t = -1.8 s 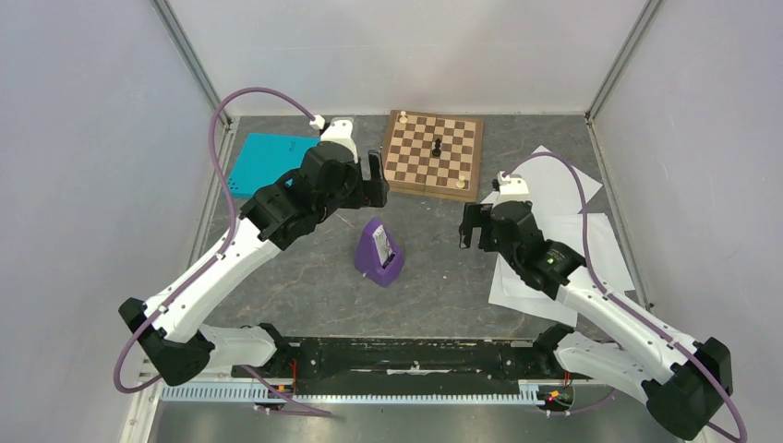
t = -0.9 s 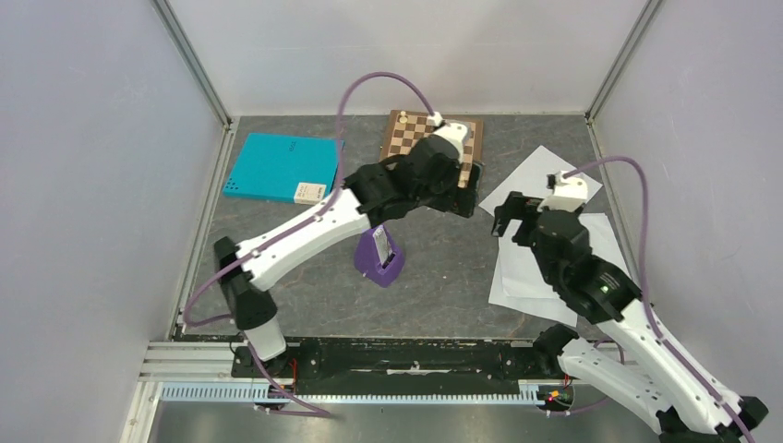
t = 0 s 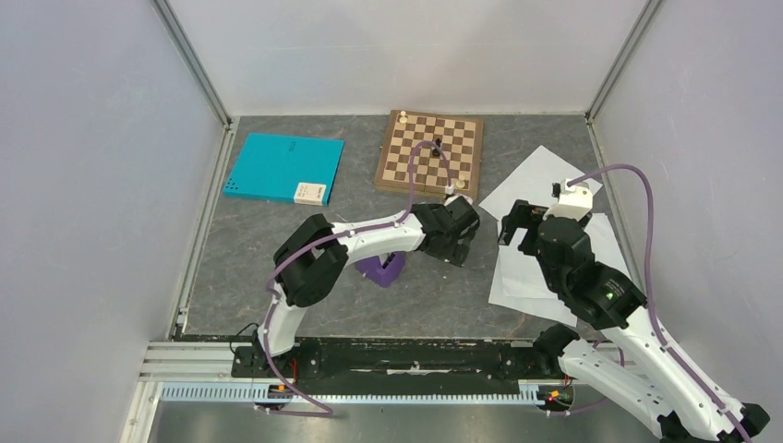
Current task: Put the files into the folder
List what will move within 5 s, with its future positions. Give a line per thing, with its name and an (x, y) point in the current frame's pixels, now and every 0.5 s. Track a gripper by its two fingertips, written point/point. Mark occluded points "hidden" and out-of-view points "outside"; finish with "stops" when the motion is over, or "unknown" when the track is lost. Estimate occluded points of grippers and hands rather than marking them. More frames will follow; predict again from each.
purple metronome: (379, 253) (356, 259) (340, 261) (335, 261) (314, 260) (278, 262) (249, 268) (237, 271) stops
robot's left gripper: (428, 248)/(457, 260) (393, 250)/(422, 259) (374, 242)/(405, 250) (368, 260)/(399, 266) (338, 266)/(371, 266) (301, 259)/(333, 250) (269, 269)/(298, 253) (271, 252)/(300, 236) (297, 236)/(329, 223) stops
robot's right gripper: (503, 217)/(544, 224) (498, 223)/(538, 228) (494, 225)/(533, 230) (491, 224)/(531, 227) (488, 232)/(527, 234) (483, 237)/(521, 239) (475, 245)/(511, 245) (464, 250)/(499, 247) (383, 219)/(408, 218) (322, 185)/(340, 194) (320, 183)/(335, 196)

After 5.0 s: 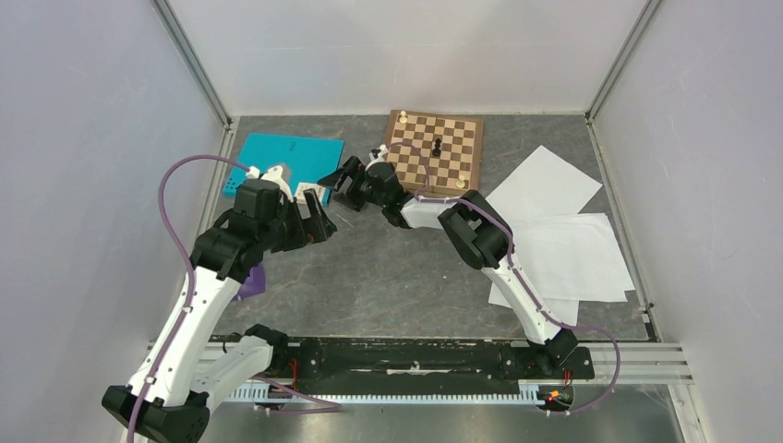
teal folder with black interior: (284, 169) (284, 169) (283, 169) (279, 167) (277, 153) (280, 143) (321, 200) (354, 221) (368, 239) (389, 243) (408, 249)
robot's left gripper: (302, 236)/(334, 227) (301, 236)/(334, 228) (301, 236)/(333, 228) (296, 235)/(329, 225) (292, 213)/(322, 198) (277, 163)/(307, 143) (281, 160)/(308, 135) (299, 184)/(321, 158) (317, 212)/(339, 186) (319, 223)/(329, 209) (330, 231)/(330, 231)
robot's right gripper: (319, 183)/(335, 196) (316, 181)/(329, 196) (313, 181)/(324, 195) (313, 195)/(314, 196) (312, 173)/(312, 173) (323, 151)/(323, 151) (366, 203)/(366, 203) (411, 249)/(412, 249) (419, 279)/(419, 278) (423, 286)/(423, 286) (417, 307)/(437, 282)

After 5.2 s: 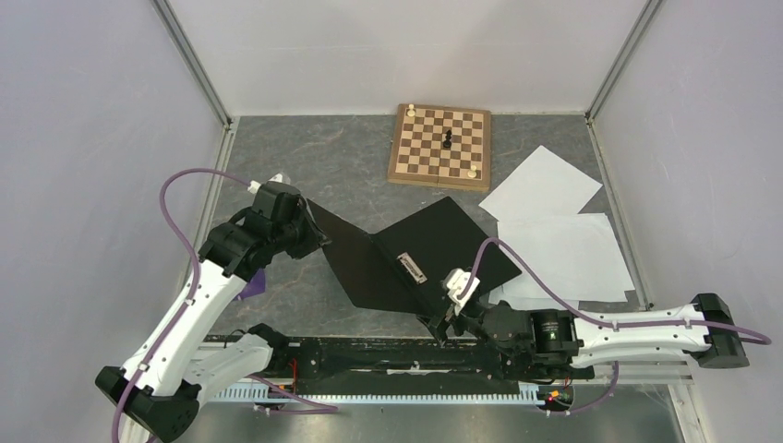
teal folder with black interior: (410, 258) (395, 283) (399, 271) (394, 252) (388, 257) stops
robot's left gripper: (329, 239)/(329, 239) (334, 239)/(334, 239) (335, 221)/(335, 221) (311, 212)/(330, 203) (292, 173)/(312, 164) (376, 233)/(395, 231) (397, 253)/(415, 251) (365, 260)/(382, 256) (335, 275)/(347, 270) (329, 286)/(329, 286) (329, 286)/(329, 286)
robot's right gripper: (416, 314)/(438, 282) (410, 318)/(432, 281) (429, 272)/(460, 253) (431, 268)/(460, 256) (428, 265)/(456, 255) (445, 255)/(478, 249) (488, 230)/(517, 241) (428, 250)/(448, 250) (393, 265)/(403, 262) (392, 270)/(398, 268) (392, 270)/(396, 268)

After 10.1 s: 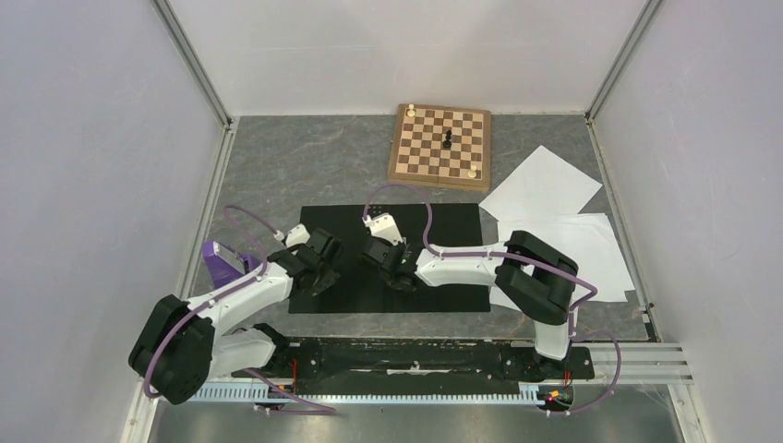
robot's left gripper: (328, 281)/(328, 281) (328, 279)/(328, 279) (328, 279)/(328, 279) (332, 265)/(333, 265) (341, 253)/(349, 249) (339, 250)/(347, 247) (338, 249)/(346, 246) (339, 246)/(352, 241) (411, 235)/(429, 232) (482, 229)/(501, 232) (508, 218)/(526, 222)
robot's right gripper: (400, 266)/(401, 266) (405, 263)/(407, 262) (400, 256)/(406, 253) (409, 238)/(425, 233) (410, 272)/(413, 272) (382, 248)/(384, 248) (381, 227)/(383, 227) (373, 205)/(387, 201) (485, 206)/(519, 216) (545, 249)/(574, 276) (572, 278)/(592, 311)

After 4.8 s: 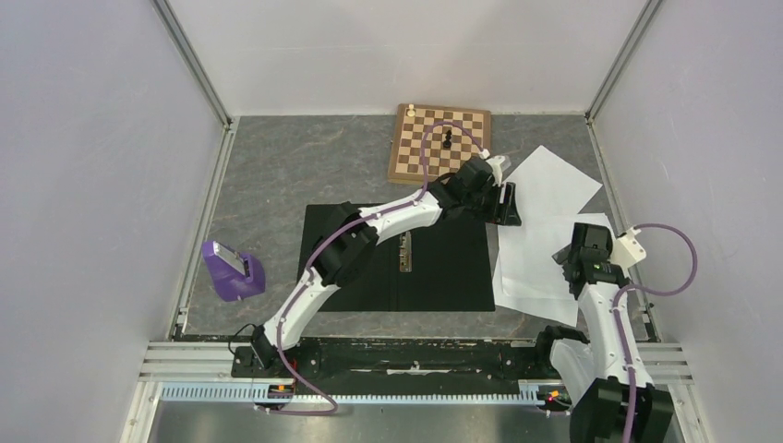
white paper sheet: (564, 257) (563, 256) (556, 246) (547, 237) (547, 241) (547, 245) (529, 233) (495, 217) (485, 212) (486, 216) (486, 220)
robot's left gripper: (503, 219)/(520, 223) (506, 221)/(523, 225) (501, 221)/(518, 223) (502, 223)/(515, 225) (509, 239)/(509, 239) (508, 245)/(508, 245) (496, 222)/(496, 222) (454, 216)/(454, 216) (455, 210)/(455, 210) (453, 217)/(453, 217) (454, 223)/(454, 223)
robot's right gripper: (568, 263)/(592, 295) (578, 277)/(593, 312) (573, 250)/(587, 281) (557, 240)/(570, 268) (556, 241)/(572, 270) (547, 242)/(564, 268) (553, 239)/(572, 266) (522, 225)/(535, 250) (498, 228)/(506, 254) (502, 218)/(499, 244) (499, 225)/(498, 230)

